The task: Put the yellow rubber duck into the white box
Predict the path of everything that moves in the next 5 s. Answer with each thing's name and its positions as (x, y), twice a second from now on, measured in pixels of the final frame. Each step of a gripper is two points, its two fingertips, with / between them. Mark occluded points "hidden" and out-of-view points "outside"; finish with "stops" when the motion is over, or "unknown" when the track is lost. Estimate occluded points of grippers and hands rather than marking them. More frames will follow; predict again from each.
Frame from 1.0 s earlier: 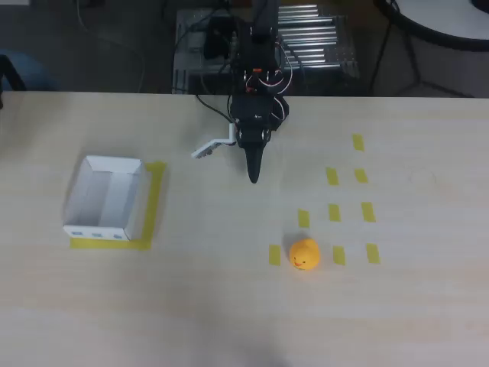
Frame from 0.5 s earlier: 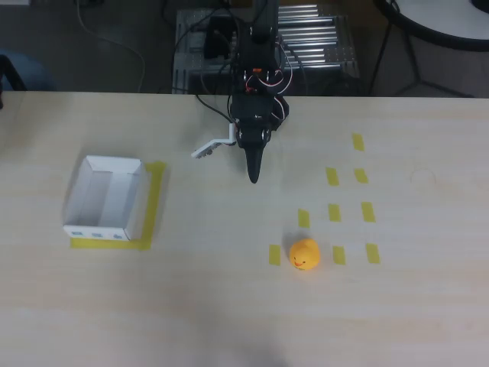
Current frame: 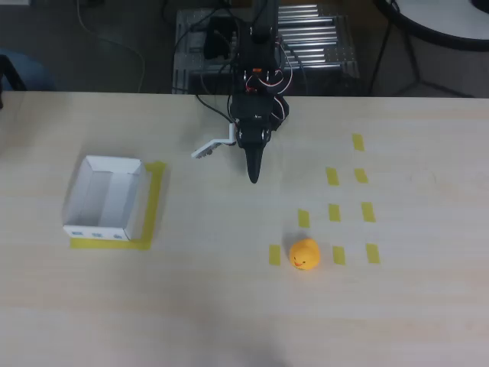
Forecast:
gripper: (254, 184)/(254, 184) (254, 184)/(254, 184) (254, 184)/(254, 184) (254, 184)/(254, 184) (254, 184)/(254, 184) (254, 184)/(254, 184) (253, 181)/(253, 181) (251, 174)/(257, 186) (277, 193)/(319, 225) (287, 227)/(329, 265) (288, 243)/(320, 275)

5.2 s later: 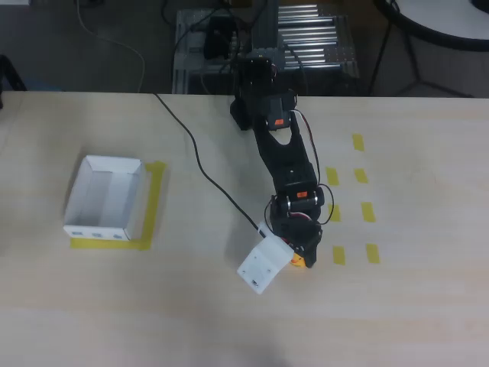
yellow rubber duck: (303, 252) (228, 223) (153, 193) (79, 164) (96, 179) (106, 195) (104, 205) stops
gripper: (289, 249)/(307, 266) (296, 255)/(301, 262) (179, 158)/(177, 159) (71, 171)/(65, 172) (93, 191)/(88, 194) (103, 192)/(99, 196) (106, 194)/(91, 207) (113, 165)/(107, 167) (245, 161)/(245, 161) (256, 182)/(256, 182) (253, 180)/(253, 180)

